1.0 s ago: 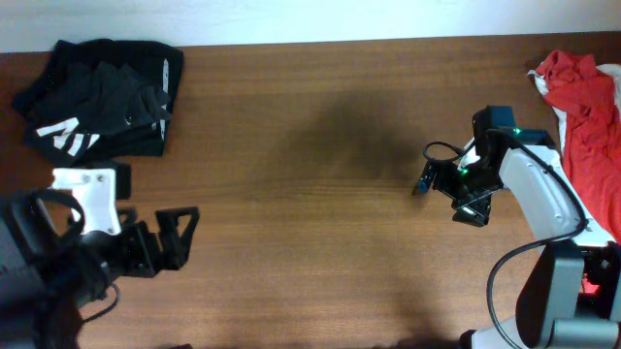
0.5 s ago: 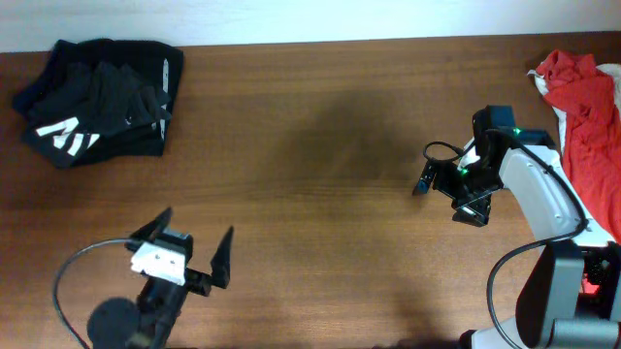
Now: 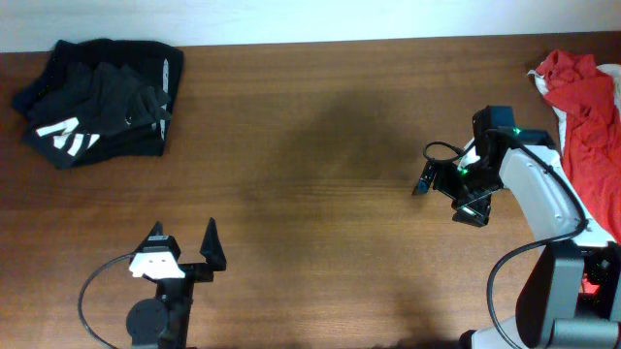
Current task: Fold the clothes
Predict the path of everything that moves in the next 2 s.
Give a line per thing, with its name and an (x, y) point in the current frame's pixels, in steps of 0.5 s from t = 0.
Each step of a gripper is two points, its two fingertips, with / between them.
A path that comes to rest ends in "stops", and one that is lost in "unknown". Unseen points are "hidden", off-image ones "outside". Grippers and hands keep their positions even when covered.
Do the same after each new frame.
robot's right gripper: (415, 193)/(453, 217) (415, 193)/(453, 217) (457, 190)/(503, 208) (427, 213)/(475, 201) (440, 212)/(493, 209)

